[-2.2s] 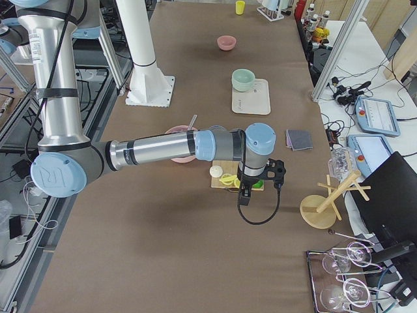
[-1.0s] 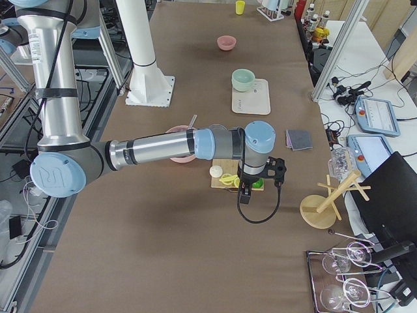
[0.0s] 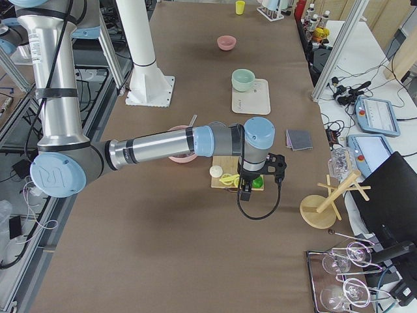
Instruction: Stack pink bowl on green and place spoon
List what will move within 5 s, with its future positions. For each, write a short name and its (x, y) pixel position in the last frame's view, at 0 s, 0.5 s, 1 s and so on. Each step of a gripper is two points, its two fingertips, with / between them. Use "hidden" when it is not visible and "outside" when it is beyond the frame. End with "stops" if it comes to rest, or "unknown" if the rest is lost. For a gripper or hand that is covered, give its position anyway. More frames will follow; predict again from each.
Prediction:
small pink bowl: (226, 43) (226, 43) (226, 43) (226, 43) (226, 43) (226, 43) (226, 43) (226, 43) (227, 42) (228, 39) (235, 34)
robot's left gripper: outside outside outside outside outside (247, 5)/(247, 10) (241, 20)/(241, 25) (230, 32)/(230, 37) (228, 36)/(228, 39) (227, 39)/(227, 39) (234, 29)/(234, 29)
robot's right gripper: (246, 175)/(244, 197) (247, 174)/(245, 196) (247, 173)/(245, 195) (247, 173)/(245, 195) (247, 173)/(245, 195) (247, 173)/(245, 195) (247, 173)/(245, 195) (246, 172)/(244, 194) (246, 171)/(244, 193) (248, 170)/(246, 192) (260, 150)/(259, 171)

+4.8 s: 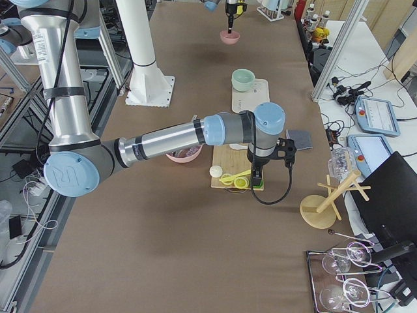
small pink bowl: (229, 37) (246, 27) (249, 29) (251, 31) (253, 34) (252, 37) (251, 40) (249, 51) (246, 61) (241, 68) (241, 70)
white spoon: (242, 147) (242, 147) (242, 147) (242, 147) (243, 146) (244, 144) (246, 142) (250, 138) (253, 133) stops
robot's left gripper: (229, 33)/(229, 34) (244, 22)/(244, 22) (251, 21)/(251, 21) (249, 28)/(249, 28) (249, 29)/(249, 29) (248, 30)/(248, 30) (247, 32)/(248, 32) (246, 47)/(246, 47) (244, 57)/(244, 57) (239, 64)/(240, 64) (239, 66)/(239, 67)
robot's right gripper: (255, 160)/(254, 182) (259, 134)/(259, 152) (251, 137)/(251, 151) (249, 142)/(250, 156) (247, 143)/(247, 155) (246, 147)/(246, 152) (248, 146)/(248, 149) (256, 137)/(256, 140) (258, 134)/(258, 137) (259, 131)/(259, 134) (259, 131)/(259, 133)

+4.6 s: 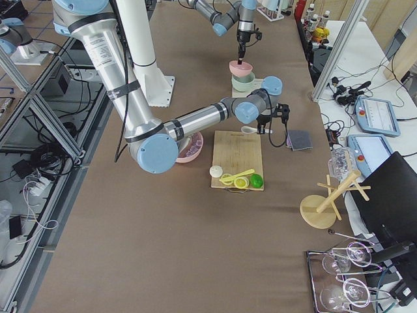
white spoon: (254, 130) (254, 130) (254, 130) (254, 130) (254, 127) (257, 106) (255, 88) (248, 74) (246, 72) (246, 74) hidden
robot's left gripper: (239, 64)/(239, 64) (239, 66)/(240, 67) (240, 67)/(241, 67) (242, 68)/(242, 68) (243, 67)/(243, 69) (249, 55)/(253, 58) (257, 23)/(261, 24) (252, 16)/(255, 19) stops
robot's right gripper: (259, 131)/(259, 134) (259, 131)/(259, 133) (259, 131)/(259, 133) (259, 131)/(259, 133) (259, 131)/(259, 133) (262, 117)/(261, 119) (259, 79)/(258, 82) (251, 70)/(251, 72) (250, 71)/(249, 73) (250, 71)/(250, 74) (251, 64)/(249, 76)

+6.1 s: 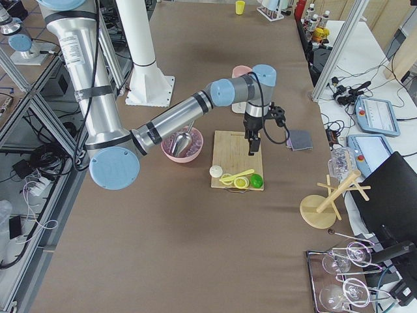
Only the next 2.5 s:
robot's right gripper: (247, 141)/(251, 156) (249, 180)/(253, 201) (246, 200)/(249, 223) (244, 198)/(247, 221) (246, 195)/(250, 218) (247, 194)/(251, 217)

